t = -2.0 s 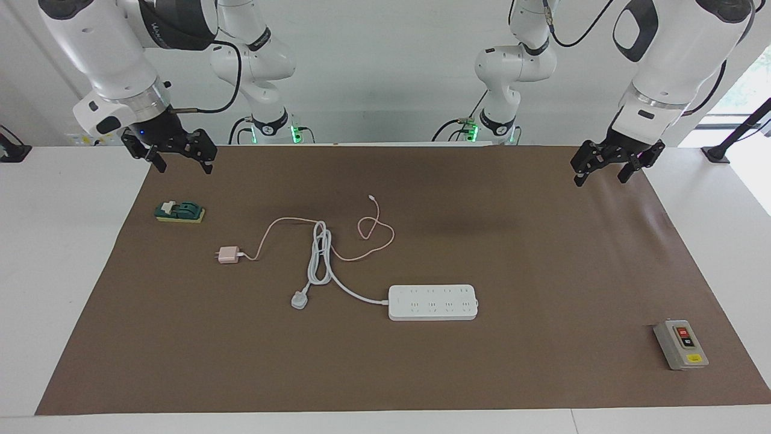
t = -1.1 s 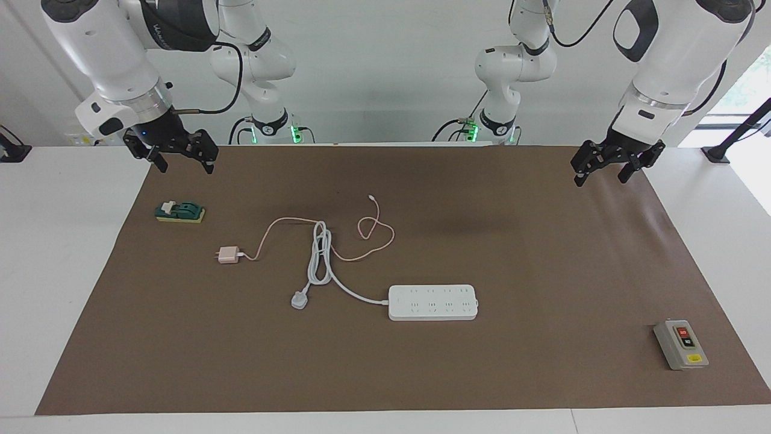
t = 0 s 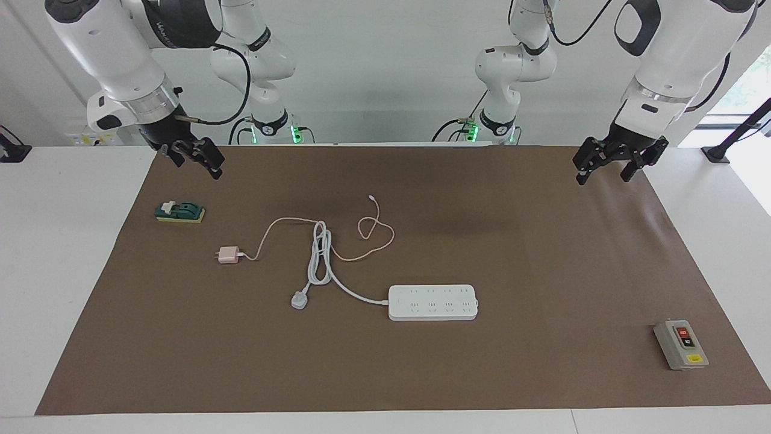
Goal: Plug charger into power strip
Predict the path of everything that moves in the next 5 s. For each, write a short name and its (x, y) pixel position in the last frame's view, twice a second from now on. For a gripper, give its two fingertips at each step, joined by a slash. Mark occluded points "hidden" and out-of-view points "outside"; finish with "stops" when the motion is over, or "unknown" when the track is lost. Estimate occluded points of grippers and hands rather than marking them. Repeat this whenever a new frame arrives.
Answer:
pink charger with cable: (229, 254) (229, 254) (229, 254) (229, 254) (229, 254) (229, 254) (229, 254) (229, 254) (229, 253) (233, 251) (269, 242)
robot's left gripper: (583, 172)/(625, 169) (586, 162)/(629, 159) (597, 167)/(636, 161) (594, 170)/(627, 159) (575, 170)/(599, 163) (547, 206)/(568, 202) (496, 217)/(514, 223) (523, 222)/(526, 237) (522, 209)/(517, 226) (482, 183)/(475, 204) (452, 179)/(443, 200)
robot's right gripper: (196, 164)/(217, 186) (220, 175)/(216, 209) (224, 198)/(215, 230) (224, 211)/(216, 241) (220, 227)/(216, 256) (222, 233)/(219, 261) (222, 235)/(219, 264) (228, 238)/(225, 265) (228, 240)/(227, 264) (232, 246)/(232, 260) (266, 240)/(264, 257)

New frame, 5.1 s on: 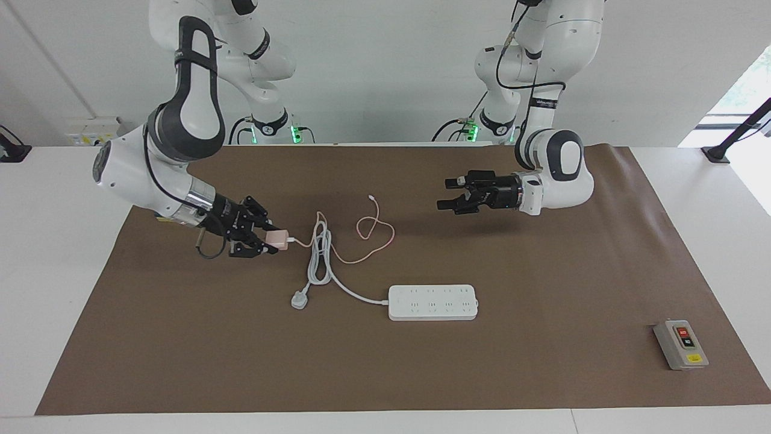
pink charger with cable: (277, 240) (322, 228) (365, 225) (391, 219) (411, 211) (418, 208) (419, 210) (423, 213) (428, 215) stops
robot's left gripper: (449, 185)/(441, 204) (443, 205)/(437, 222) (442, 212)/(438, 230) stops
robot's right gripper: (278, 234)/(276, 251) (325, 220)/(324, 237) (367, 218)/(365, 235) (395, 214)/(393, 230) (412, 203)/(412, 218) (419, 202)/(418, 217) (419, 205)/(418, 219) (424, 209)/(423, 223) (428, 211)/(427, 226) stops

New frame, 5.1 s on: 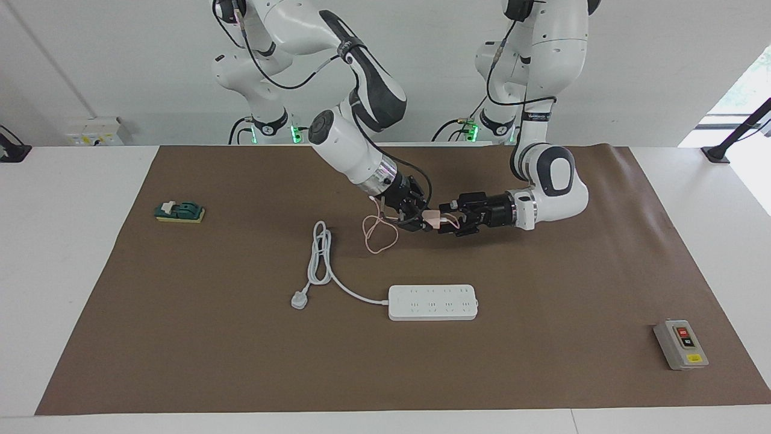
pink charger with cable: (430, 218) (430, 218) (430, 218) (430, 218) (430, 219) (431, 219) (434, 220) (444, 221) (479, 223) (520, 223) (543, 222)
robot's left gripper: (442, 210)/(440, 229) (442, 209)/(439, 229) (441, 208)/(439, 228) (441, 211)/(439, 230) (441, 213)/(440, 231) (436, 220)/(436, 227) (438, 220)/(437, 227) (453, 221)/(453, 227) (484, 224)/(485, 229) (530, 227)/(535, 230) (547, 223)/(555, 225)
robot's right gripper: (429, 214)/(429, 229) (429, 214)/(429, 229) (429, 215)/(428, 229) (429, 215)/(428, 229) (429, 215)/(428, 229) (429, 215)/(429, 229) (430, 214)/(430, 229) (423, 210)/(421, 240) (395, 217)/(399, 244) (325, 207)/(341, 230) (240, 176)/(271, 190)

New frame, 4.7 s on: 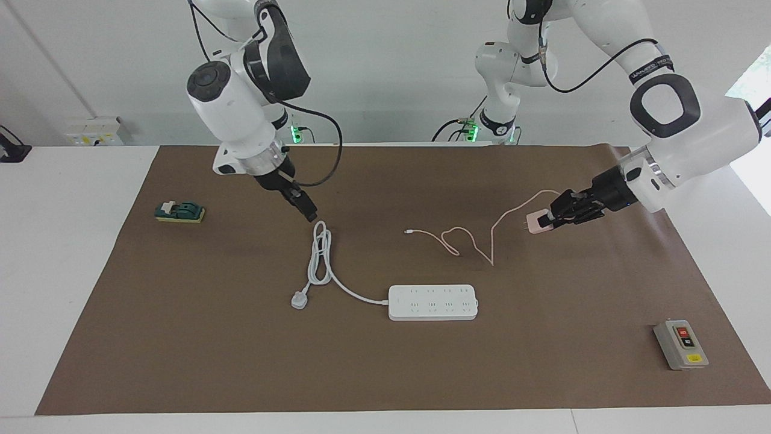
pink charger with cable: (538, 222) (546, 222) (564, 218) (560, 218) (553, 223) (540, 241) (508, 263) (487, 266) (470, 272) (463, 277) (465, 280)
robot's left gripper: (542, 223)/(549, 225) (550, 223)/(558, 225) (569, 220)/(576, 220) (569, 223)/(574, 217) (556, 228)/(562, 220) (553, 244)/(554, 234) (519, 270)/(517, 258) (486, 268)/(483, 257) (471, 272)/(468, 261) (471, 282)/(468, 271) (475, 284)/(473, 273)
robot's right gripper: (291, 198)/(313, 219) (211, 163)/(247, 173) (192, 171)/(233, 175) (188, 174)/(230, 177) (189, 173)/(231, 177) (168, 167)/(209, 167) stops

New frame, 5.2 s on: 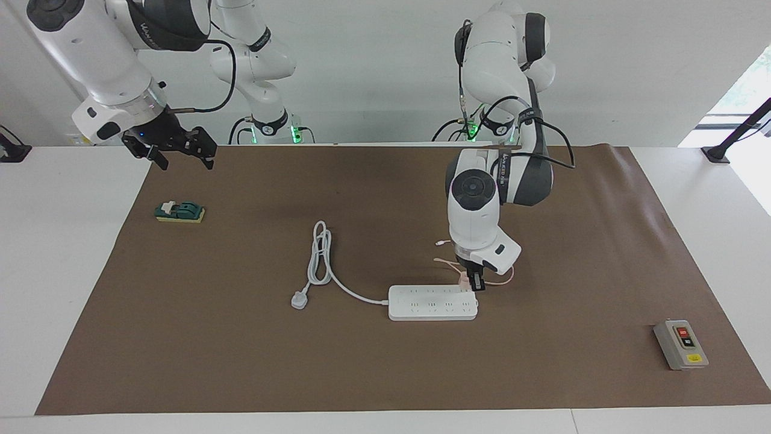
robot's left gripper: (475, 286)/(473, 275) (475, 288)/(473, 277) (475, 289)/(473, 279) (471, 290)/(469, 279) (468, 290)/(467, 279) (467, 289)/(468, 278) (469, 289)/(469, 278) (488, 291)/(487, 281) (491, 290)/(489, 279) (479, 280)/(478, 269) (480, 282)/(478, 271)

